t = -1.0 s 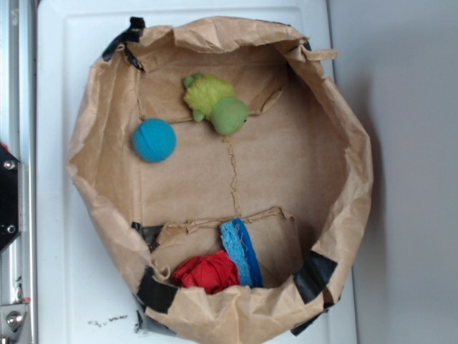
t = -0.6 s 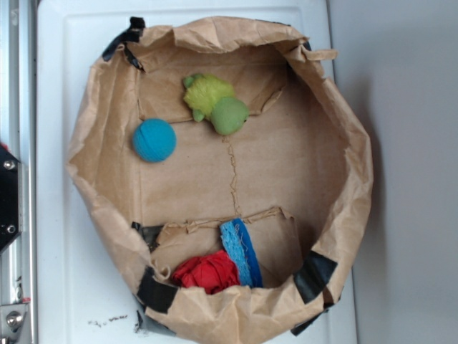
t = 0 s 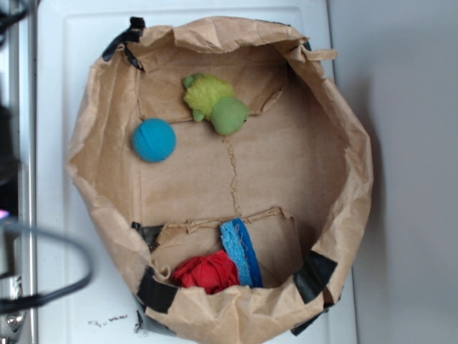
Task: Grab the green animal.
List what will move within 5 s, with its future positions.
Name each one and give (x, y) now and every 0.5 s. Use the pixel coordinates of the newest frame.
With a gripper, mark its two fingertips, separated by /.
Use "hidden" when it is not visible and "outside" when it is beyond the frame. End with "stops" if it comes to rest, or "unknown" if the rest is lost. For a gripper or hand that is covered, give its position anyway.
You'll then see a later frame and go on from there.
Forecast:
robot's right gripper: outside/(4, 254) (148, 102)/(159, 210) (147, 102)/(158, 210) (141, 90)/(122, 196) (205, 70)/(169, 153) (248, 98)/(217, 169) (234, 105)/(205, 169) (241, 101)/(215, 163) (242, 101)/(215, 163) (243, 89)/(215, 151) (245, 83)/(219, 143)

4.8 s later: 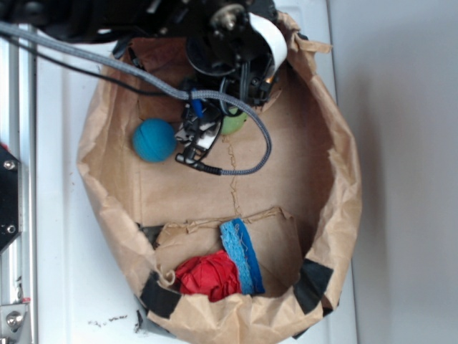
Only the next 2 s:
green plush animal: (215, 103) (216, 109) (224, 113) (233, 117) (238, 119)
robot's right gripper: (241, 81)/(213, 142) (252, 91)/(228, 150) (257, 106)/(242, 151) (261, 116)/(248, 159) (265, 111)/(251, 163)

